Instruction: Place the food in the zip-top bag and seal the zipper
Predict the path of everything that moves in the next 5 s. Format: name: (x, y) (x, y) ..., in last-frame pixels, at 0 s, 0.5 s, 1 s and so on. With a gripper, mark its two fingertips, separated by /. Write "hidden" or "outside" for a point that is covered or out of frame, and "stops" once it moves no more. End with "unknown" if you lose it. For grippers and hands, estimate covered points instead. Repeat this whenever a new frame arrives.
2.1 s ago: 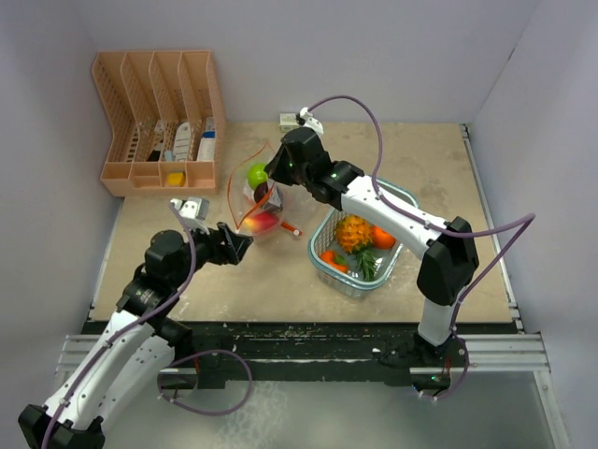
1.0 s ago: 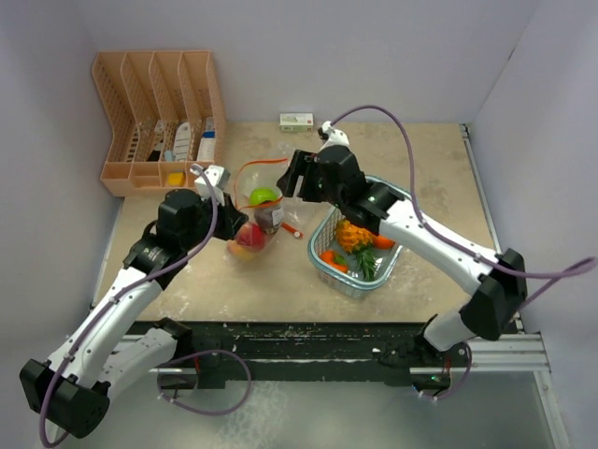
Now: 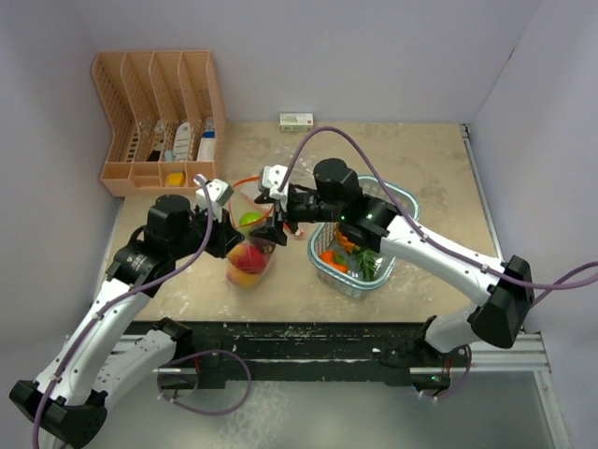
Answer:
clear zip-top bag with orange zipper: (251, 231) (249, 233) (252, 229) (255, 223) (258, 226) (261, 230) (264, 233) (268, 238) (266, 245) (250, 255) (242, 261)
green apple: (252, 224) (254, 222) (263, 226) (273, 231) (279, 233) (284, 234) (288, 238) (293, 243) (289, 247) (266, 249) (257, 252)
dark purple fruit: (262, 240) (262, 243) (263, 239) (265, 235) (267, 237) (269, 240) (271, 243) (276, 247) (277, 251) (266, 255) (261, 260)
red mango: (246, 257) (243, 259) (240, 247) (236, 233) (237, 233) (240, 236) (243, 240) (248, 242) (251, 249) (243, 261) (241, 269)
yellow-orange fruit: (243, 273) (238, 271) (236, 259) (234, 245) (234, 247) (234, 252) (236, 254) (242, 255) (242, 262) (228, 279) (221, 288)
robot's left gripper: (242, 235)/(243, 236) (241, 237)/(242, 238) (234, 234)/(239, 237) (193, 221)/(226, 236) (213, 215)/(236, 224) (219, 206)/(239, 214) (230, 209)/(247, 218) (239, 209)/(253, 219) (257, 221)/(259, 223) (258, 229)/(258, 229) (253, 237)/(253, 237)
robot's right gripper: (250, 232)/(254, 202) (245, 234)/(245, 229) (242, 222)/(242, 222) (243, 207)/(243, 207) (245, 209)/(245, 209) (246, 210)/(246, 209) (247, 211)/(247, 211) (251, 216)/(251, 216) (261, 227)/(261, 227) (267, 226)/(267, 226) (262, 240)/(271, 220)

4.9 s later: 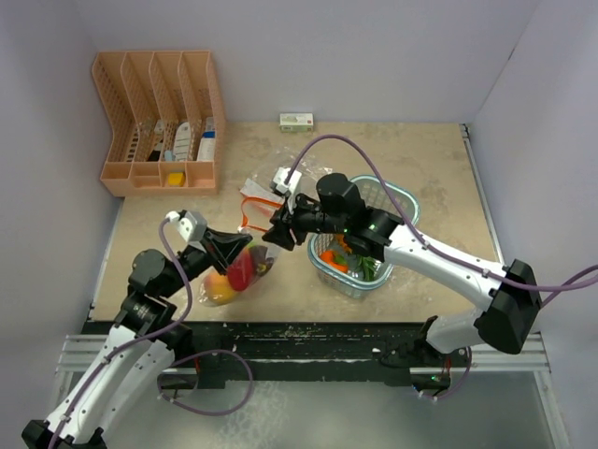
clear zip-top bag with orange zipper: (241, 261) (245, 263) (249, 265) (258, 265) (265, 265) (267, 264) (269, 263) (267, 261) (265, 261) (267, 266) (267, 267)
green apple: (256, 252) (261, 255) (267, 258) (277, 259) (285, 259) (288, 258) (290, 257) (283, 257) (278, 256) stops
dark purple fruit: (261, 259) (266, 263) (272, 267) (279, 267) (284, 267) (286, 266) (288, 266) (284, 267) stops
red mango: (240, 269) (244, 270) (248, 270) (252, 268) (257, 267) (259, 266) (262, 265) (258, 267) stops
yellow-orange fruit: (221, 288) (226, 288) (231, 288) (236, 286) (242, 284) (244, 282) (247, 279) (244, 284) (241, 288) stops
robot's left gripper: (251, 235)/(251, 235) (257, 241)/(257, 241) (253, 242)/(253, 242) (235, 228)/(257, 252) (248, 223)/(264, 243) (256, 220)/(268, 236) (264, 225)/(273, 239) (270, 238)/(270, 238) (260, 246)/(260, 246) stops
robot's right gripper: (263, 236)/(269, 221) (261, 248)/(267, 227) (261, 245)/(261, 245) (268, 242)/(268, 242) (270, 248)/(270, 247) (271, 249)/(271, 249) (273, 251)/(273, 251) (275, 260)/(275, 248) (275, 246)/(277, 212) (257, 234)/(255, 221) (260, 237)/(256, 225)

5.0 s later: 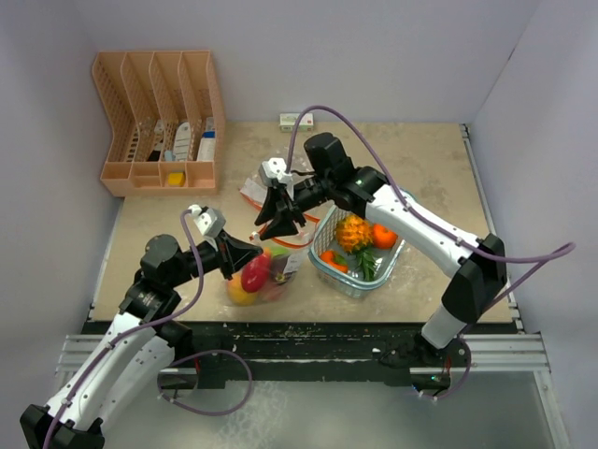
clear zip-top bag with orange zipper: (267, 267) (267, 268) (267, 268) (267, 267) (271, 261) (275, 256) (280, 251) (276, 251) (267, 253) (249, 245) (218, 242)
green apple: (278, 256) (278, 256) (278, 256) (278, 256) (283, 252) (287, 247) (292, 241) (289, 241) (280, 247) (263, 242) (240, 237)
dark purple fruit: (281, 268) (281, 268) (281, 268) (282, 268) (286, 265) (289, 261) (294, 256) (288, 261) (276, 264) (254, 258) (228, 254)
red mango: (256, 270) (256, 271) (256, 271) (256, 271) (259, 267) (262, 262) (266, 257) (260, 257) (249, 257) (226, 250) (200, 248)
yellow-orange fruit: (242, 290) (242, 290) (242, 290) (242, 290) (245, 285) (248, 280) (253, 275) (246, 272) (235, 273) (215, 269) (195, 268)
robot's left gripper: (262, 248)/(262, 248) (262, 249)/(262, 249) (262, 249)/(262, 249) (260, 248)/(261, 249) (248, 230)/(257, 241) (257, 224)/(264, 234) (268, 233)/(268, 233) (260, 233)/(260, 233) (248, 231)/(248, 231) (212, 219)/(212, 219) (177, 217)/(177, 217)
robot's right gripper: (260, 237)/(255, 225) (257, 241)/(253, 230) (255, 240)/(251, 232) (254, 238)/(254, 237) (256, 230)/(256, 230) (256, 228)/(256, 228) (260, 227)/(260, 227) (256, 228)/(256, 228) (256, 228)/(256, 228) (262, 221)/(262, 220) (271, 218)/(271, 218)

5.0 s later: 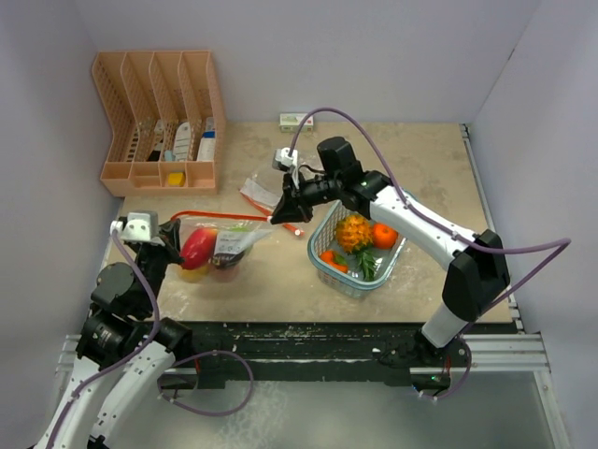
clear zip-top bag with orange zipper: (217, 241) (207, 244) (176, 245) (172, 248) stops
clear zip-top bag with orange zipper: (287, 190) (287, 190) (287, 190) (287, 190) (287, 188) (271, 168) (257, 154) (254, 166) (253, 175) (254, 178) (240, 168)
green apple: (238, 237) (227, 240) (190, 231) hidden hidden hidden hidden hidden hidden hidden hidden
red mango: (198, 248) (189, 249) (170, 248) (166, 250) (166, 250) (166, 250) (166, 250) hidden hidden (166, 250) hidden
yellow-orange fruit: (193, 268) (186, 273) (169, 276) (167, 278) (167, 278) (167, 278) (167, 278) hidden hidden hidden hidden
robot's left gripper: (176, 217)/(176, 217) (166, 216)/(166, 216) (144, 199)/(179, 192) (155, 197)/(193, 193) (165, 203)/(203, 203) (174, 206)/(210, 208) (198, 197)/(228, 198) (229, 190)/(249, 188) (242, 184)/(253, 184) (252, 189)/(252, 189) (218, 192)/(218, 192)
robot's right gripper: (272, 218)/(272, 218) (282, 217)/(289, 200) (283, 189)/(301, 173) (266, 206)/(283, 192) (279, 212)/(280, 212) (274, 188)/(274, 188) (263, 175)/(263, 175) (258, 182)/(258, 182) (257, 186)/(257, 186) (260, 185)/(260, 185) (283, 179)/(283, 179)

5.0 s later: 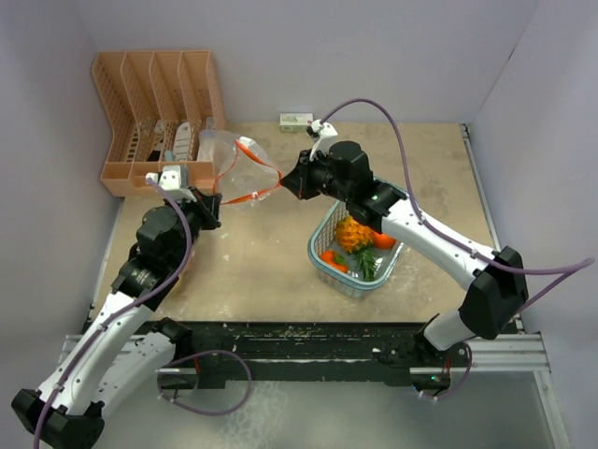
clear zip-top bag with orange zipper: (239, 167) (198, 187) (233, 197) (243, 195) (247, 196) (252, 196) (259, 196) (264, 196) (263, 195) (262, 195) (254, 199)
robot's left gripper: (217, 193)/(217, 193) (202, 199)/(202, 199) (234, 210)/(234, 210) (245, 207)/(245, 207) (247, 209)/(247, 209) (231, 209)/(231, 209) (244, 187)/(254, 189) (251, 196)/(260, 198) (239, 195)/(256, 199) (250, 203)/(257, 204) (223, 200)/(223, 200)
robot's right gripper: (284, 180)/(284, 180) (301, 187)/(301, 187) (274, 199)/(289, 191) (245, 207)/(261, 198) (240, 199)/(255, 191) (267, 188)/(267, 188) (263, 187)/(263, 187) (263, 187)/(263, 187) (263, 187)/(263, 187) (263, 187)/(264, 187) (292, 188)/(292, 188)

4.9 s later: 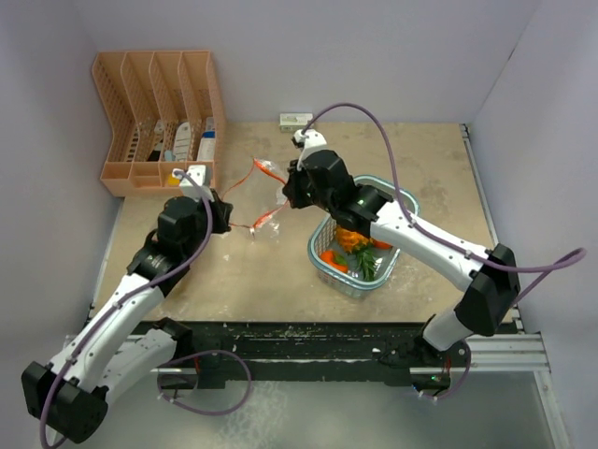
clear zip-top bag with orange zipper: (255, 198) (246, 201) (231, 197) (234, 197) (241, 200) stops
toy pineapple: (357, 243) (357, 243) (357, 243) (357, 243) (357, 243) (354, 234) (353, 223) (355, 233) (357, 236) (354, 230) (351, 200)
light blue plastic basket: (363, 236) (363, 236) (363, 236) (363, 235) (361, 234) (361, 227) (361, 226) (361, 226) (362, 227) (360, 224) (356, 218)
orange persimmon with green leaves: (334, 262) (334, 262) (334, 262) (333, 262) (332, 262) (330, 247) (330, 248) (330, 250) (331, 249) (329, 244) (329, 238)
round orange: (383, 235) (383, 235) (383, 235) (383, 235) hidden hidden (385, 235) (382, 235) (382, 235) (380, 232) (376, 222)
robot's left gripper: (230, 204)/(230, 204) (214, 203)/(214, 203) (210, 207)/(210, 207) (224, 207)/(224, 207) (232, 207)/(232, 207) stops
robot's right gripper: (285, 188)/(286, 188) (292, 194)/(295, 193) (277, 198)/(308, 185) (333, 226)/(367, 227) (338, 251)/(371, 253) (355, 251)/(357, 252) (362, 222)/(362, 222) (345, 234)/(378, 235) (345, 245)/(377, 243) (352, 255)/(360, 255) (354, 224)/(357, 224)

